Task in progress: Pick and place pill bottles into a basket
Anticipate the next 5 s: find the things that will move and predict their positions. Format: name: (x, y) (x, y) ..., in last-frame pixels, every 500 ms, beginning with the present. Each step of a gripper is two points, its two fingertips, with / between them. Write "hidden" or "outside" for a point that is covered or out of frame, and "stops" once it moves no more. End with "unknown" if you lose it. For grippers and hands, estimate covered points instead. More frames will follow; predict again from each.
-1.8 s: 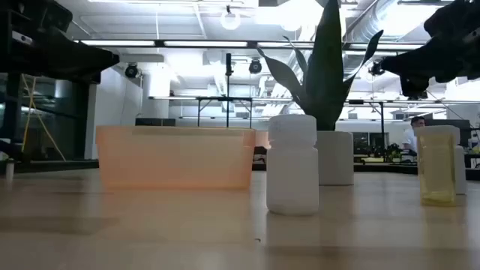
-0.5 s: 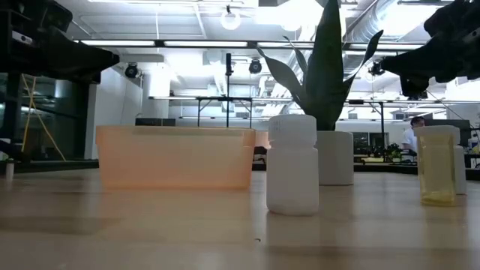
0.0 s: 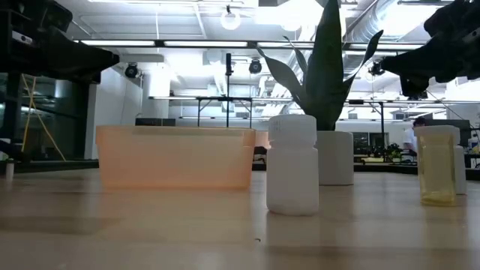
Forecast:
robot's right gripper: (382, 65)/(382, 65) (382, 65)/(382, 65) (382, 65)/(382, 65) (382, 65)/(382, 65) (377, 66)/(377, 67) (383, 27)/(382, 27) outside/(375, 1) outside outside (451, 38)/(419, 64) (435, 94)/(418, 103)

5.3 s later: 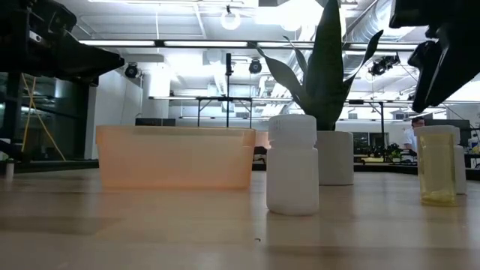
white pill bottle: (446, 160) (446, 160) (447, 160) (436, 143) (373, 66) (292, 28) (227, 22) (191, 54) (167, 95) (164, 141) hidden
plant in white pot: (322, 101) (322, 101) (322, 101) (322, 101) (322, 101) (318, 101) (306, 100) stops
robot's right gripper: (428, 106)/(414, 112) (442, 147)/(426, 149) (441, 150)/(427, 152) (440, 143)/(428, 145) (369, 27)/(360, 44) (285, 20)/(279, 35) outside/(227, 4) (188, 49)/(192, 53) (154, 76)/(162, 82) (164, 127)/(170, 130) (164, 126)/(171, 132)

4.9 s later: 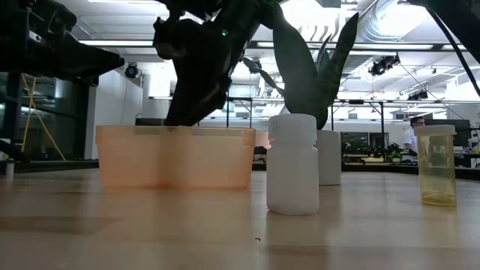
white pill bottle: (293, 165) (293, 165) (293, 165) (293, 165) (293, 165) (293, 165) (291, 165) (262, 131) (225, 112) (200, 106) hidden
robot's right gripper: (166, 127)/(173, 133) (146, 50)/(155, 58) outside/(199, 18) (272, 81)/(256, 92) (281, 112)/(266, 119) (291, 130)/(272, 135) (290, 131)/(275, 135) (280, 125)/(268, 129) (193, 44)/(190, 52) (212, 104)/(211, 107) (215, 135)/(213, 138)

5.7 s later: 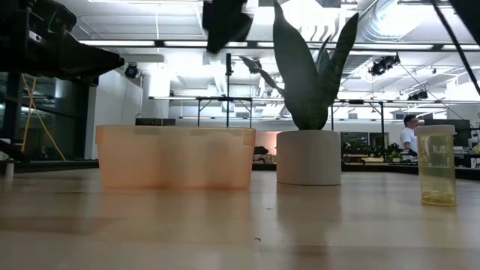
translucent yellow pill bottle: (437, 166) (437, 166) (437, 166) (437, 166) (437, 166) (437, 166) (437, 166) (437, 166) (437, 166) (436, 166) (425, 156)
robot's right gripper: (215, 31)/(211, 55) (341, 8)/(326, 24) outside (385, 43)/(378, 41) outside/(363, 19) (384, 66)/(371, 85) (418, 91)/(389, 117) (425, 119)/(396, 137) (441, 157)/(410, 164) (436, 162)/(417, 166) (422, 148)/(409, 154)

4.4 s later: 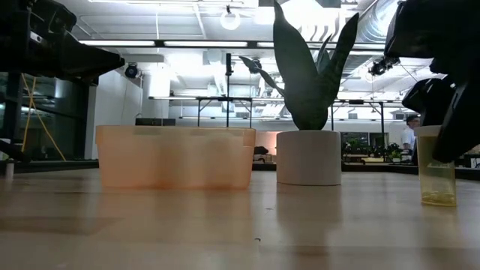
translucent yellow pill bottle: (437, 166) (433, 165) (333, 100) (240, 59) (183, 45) (160, 42) (152, 62) (148, 101) (161, 123) hidden hidden
plant in white pot: (306, 100) (306, 100) (306, 100) (300, 100) (291, 102) (289, 104) stops
robot's right gripper: (437, 162)/(416, 166) (427, 154)/(413, 159) (321, 76)/(315, 88) (219, 24)/(220, 34) (172, 26)/(178, 35) (144, 31)/(152, 38) (140, 41)/(148, 47) (135, 94)/(144, 96) (154, 117)/(160, 118) (169, 132)/(173, 133) (172, 135)/(178, 137)

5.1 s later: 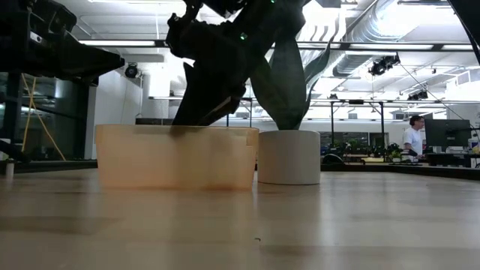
robot's left gripper: (123, 63)/(118, 58) (123, 63)/(118, 58) (123, 62)/(117, 58) (123, 62)/(117, 58) (123, 62)/(118, 58) (123, 62)/(118, 58) (123, 62)/(118, 59) (123, 62)/(118, 59) (125, 60)/(116, 55) (135, 5)/outside (127, 36)/(111, 16)
robot's right gripper: (170, 134)/(177, 137) (143, 38)/(151, 49) (211, 39)/(209, 46) (258, 53)/(257, 56) (340, 38)/(340, 38) (373, 38)/(373, 38) (361, 51)/(361, 51) (367, 70)/(367, 70) (366, 72)/(365, 72) (362, 85)/(362, 85) (362, 87)/(362, 87)

